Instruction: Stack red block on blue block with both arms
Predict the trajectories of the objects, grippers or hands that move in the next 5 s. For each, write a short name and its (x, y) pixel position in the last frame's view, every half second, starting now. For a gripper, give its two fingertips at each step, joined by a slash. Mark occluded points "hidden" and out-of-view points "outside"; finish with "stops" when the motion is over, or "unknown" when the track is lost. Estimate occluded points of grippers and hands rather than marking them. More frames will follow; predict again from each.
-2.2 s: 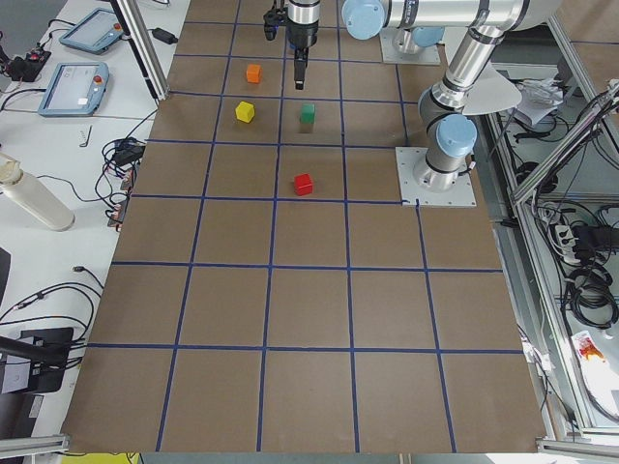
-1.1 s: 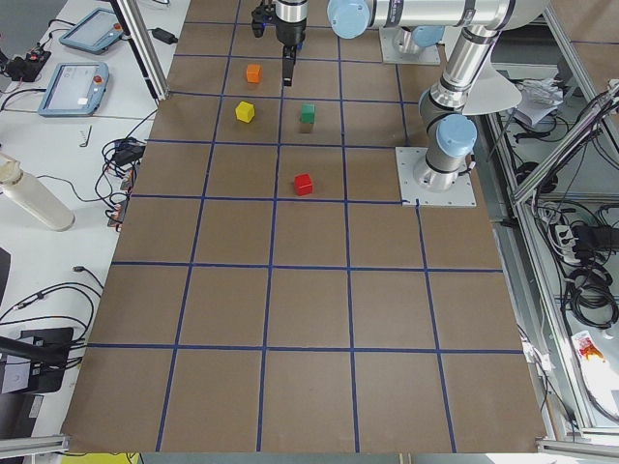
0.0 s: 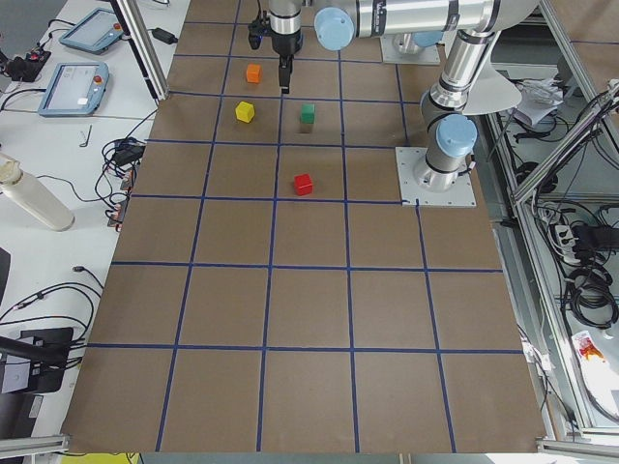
red block: (303, 185) (303, 185) (303, 185) (302, 184) (299, 183) (294, 175) (280, 127) (272, 90) (284, 85) (289, 83) (291, 84)
robot's left gripper: (286, 94)/(289, 74) (290, 142)/(291, 121) (303, 176)/(301, 154) (309, 190)/(307, 169) (309, 195)/(307, 177) (299, 186)/(299, 174) (274, 135)/(275, 123) (276, 92)/(276, 82) (289, 89)/(290, 80) (294, 87)/(294, 78) (292, 87)/(292, 73)

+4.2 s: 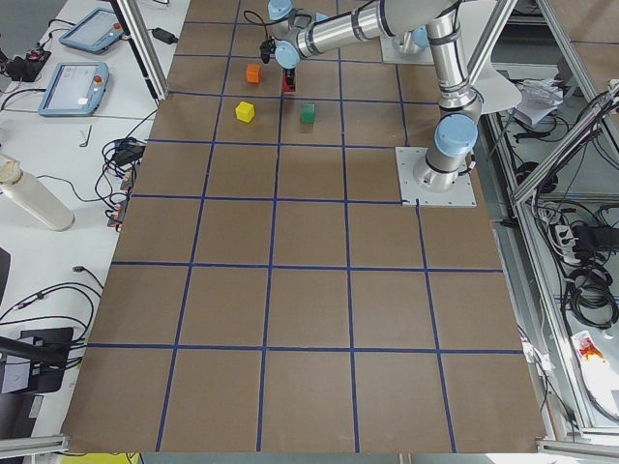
red block: (288, 83) (290, 83) (292, 84) (293, 84) (293, 84) (293, 84) (293, 84) (293, 84) (293, 84) (292, 83) (289, 69)
robot's left gripper: (292, 90)/(292, 80) (294, 87)/(294, 78) (287, 85)/(287, 69) (279, 92)/(279, 74) (280, 90)/(280, 69) (287, 89)/(287, 67) (290, 85)/(289, 63) (280, 89)/(278, 69) stops
robot's right gripper: outside outside outside (293, 8)/outside (297, 50)/(300, 35) (296, 71)/(300, 57) (294, 81)/(296, 67) (291, 85)/(294, 71) (291, 87)/(294, 73) (293, 90)/(294, 80) (286, 71)/(287, 62)

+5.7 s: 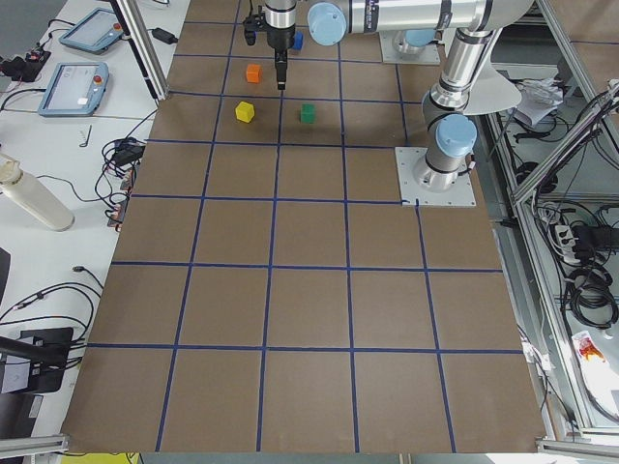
red block: (284, 38) (288, 32) (292, 27) (295, 24) (296, 26) stops
robot's right gripper: (285, 25)/(287, 18) (289, 32)/(291, 24) (292, 30)/(294, 22) stops

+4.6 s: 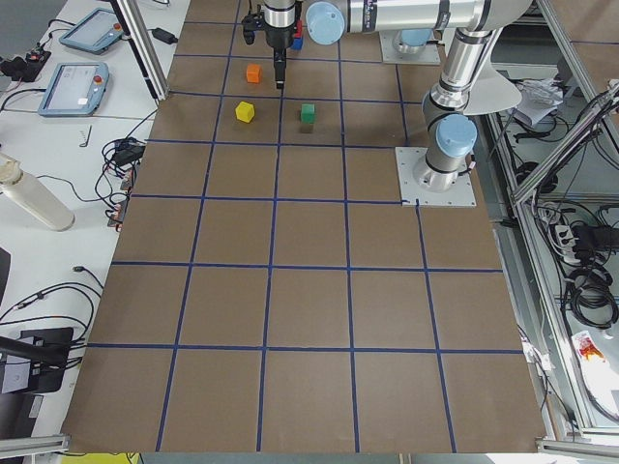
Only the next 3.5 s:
robot's left gripper: (280, 89)/(280, 70) (280, 89)/(280, 70) (280, 89)/(280, 70) (280, 89)/(280, 70) (280, 89)/(280, 70) (280, 84)/(280, 64) (285, 67)/(287, 48) (286, 66)/(289, 47)
robot's right gripper: (294, 33)/(296, 27) (294, 33)/(296, 26) (294, 33)/(297, 26) (294, 33)/(297, 26) (289, 27)/(293, 15) (277, 3)/outside outside outside

